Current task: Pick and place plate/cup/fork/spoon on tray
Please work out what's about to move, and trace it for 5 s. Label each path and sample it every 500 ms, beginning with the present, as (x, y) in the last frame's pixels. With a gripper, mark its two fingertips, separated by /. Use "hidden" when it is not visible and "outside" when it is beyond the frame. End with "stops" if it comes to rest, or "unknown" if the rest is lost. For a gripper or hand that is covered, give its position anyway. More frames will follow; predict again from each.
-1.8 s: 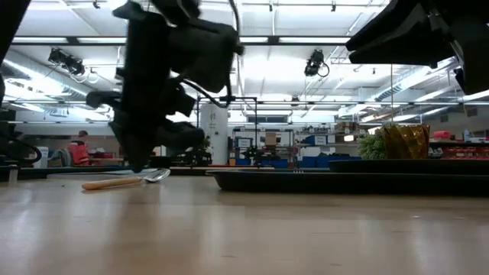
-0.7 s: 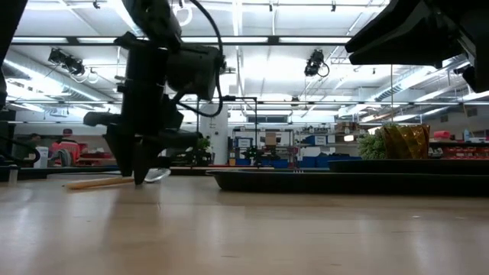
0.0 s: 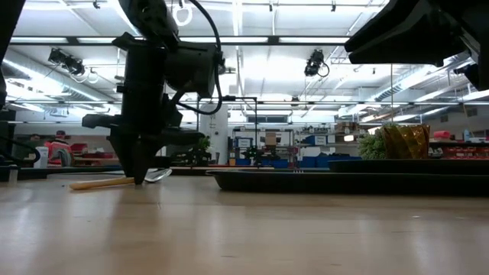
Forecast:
spoon with wooden handle: (123, 180) (149, 163) (217, 146) (260, 138) (273, 151) (275, 170) (281, 175) stops
left gripper: (138, 185)/(133, 182) (161, 166)/(155, 163) (218, 143)/(226, 141) (258, 132)/(266, 130) (269, 151)/(277, 149) (264, 169)/(274, 167) (261, 165)/(272, 163) (267, 142)/(276, 139) (280, 108)/(286, 106) (293, 75)/(295, 73) (263, 48)/(264, 46)
right gripper: (349, 59)/(344, 47) (349, 59)/(344, 47) (348, 57)/(343, 45) (349, 57)/(344, 45) (351, 56)/(345, 43) (351, 55)/(346, 43) (347, 68)/(342, 57) (343, 66)/(339, 58) (341, 48)/(339, 41) (339, 29)/(338, 25) (351, 36)/(351, 31)

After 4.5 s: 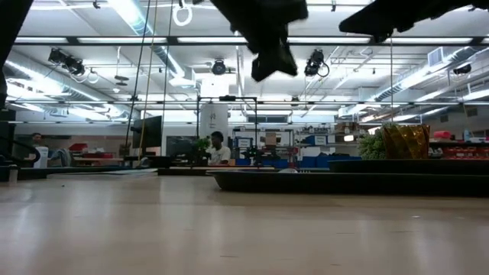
left gripper: (293, 75)/(295, 73) (263, 48)/(264, 46) (234, 20)/(233, 19) (216, 4)/(214, 2) outside outside outside (92, 9)/(89, 8) (106, 31)/(104, 29) (109, 47)/(107, 44) (109, 46)/(107, 43)
right gripper: (339, 29)/(338, 25) (351, 36)/(351, 31) (363, 42)/(363, 38) (371, 53)/(371, 49) (375, 72)/(376, 68) (378, 88)/(379, 84) (377, 91)/(378, 87) stops

